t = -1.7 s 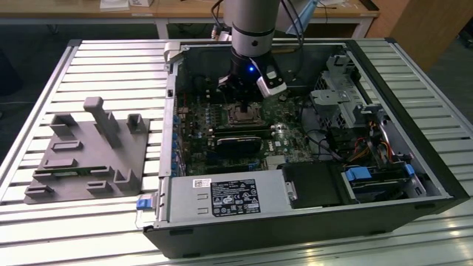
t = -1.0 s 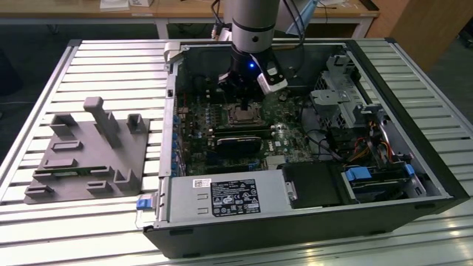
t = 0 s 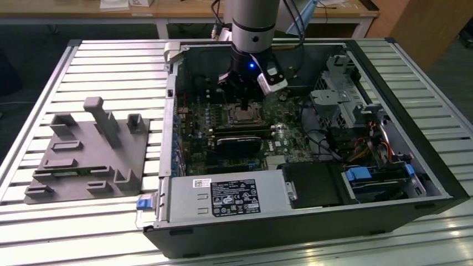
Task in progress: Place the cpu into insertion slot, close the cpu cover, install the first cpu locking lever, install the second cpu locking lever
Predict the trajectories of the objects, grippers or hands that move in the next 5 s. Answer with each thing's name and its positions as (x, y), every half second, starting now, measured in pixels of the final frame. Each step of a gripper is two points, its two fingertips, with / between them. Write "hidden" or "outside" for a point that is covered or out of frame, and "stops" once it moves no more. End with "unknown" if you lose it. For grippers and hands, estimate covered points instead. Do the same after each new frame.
gripper: (244, 111)/(244, 111) (244, 111)/(243, 111) (242, 111)/(242, 111) (241, 111)/(241, 111) (240, 111)/(240, 111) (239, 111)/(239, 111) (238, 111)/(238, 111) (236, 111)/(236, 111) (232, 111)/(232, 111) (228, 112)/(228, 112) (224, 112)/(224, 112)

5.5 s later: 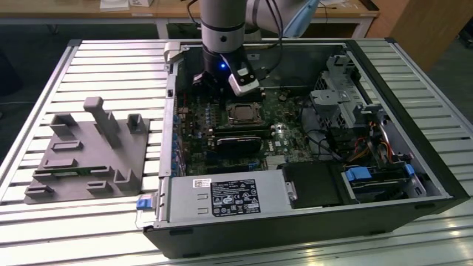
metal cpu locking lever: (220, 97) (220, 97) (220, 97) (220, 97) (220, 97) (220, 97) (220, 97) (220, 97) (221, 96) (225, 95) (230, 93)
gripper: (224, 111)/(223, 111) (224, 110)/(223, 110) (221, 108)/(221, 108) (219, 106)/(219, 106) (218, 102)/(218, 102) (217, 98)/(217, 98) (217, 94)/(216, 94) (216, 92)/(216, 92) (217, 92)/(217, 92) (224, 91)/(223, 91) (231, 91)/(231, 91)

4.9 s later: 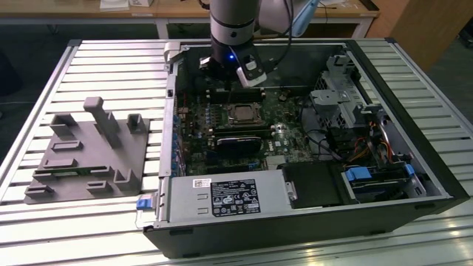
metal cpu locking lever: (230, 93) (233, 95) (236, 97) (239, 98) stops
gripper: (230, 91)/(229, 91) (235, 91)/(235, 91) (236, 91)/(236, 91) (240, 91)/(239, 91) (243, 91)/(242, 91) (244, 93)/(243, 93) (243, 96)/(243, 96) (243, 98)/(243, 98) (243, 98)/(243, 98) (245, 98)/(245, 98) (248, 98)/(247, 98)

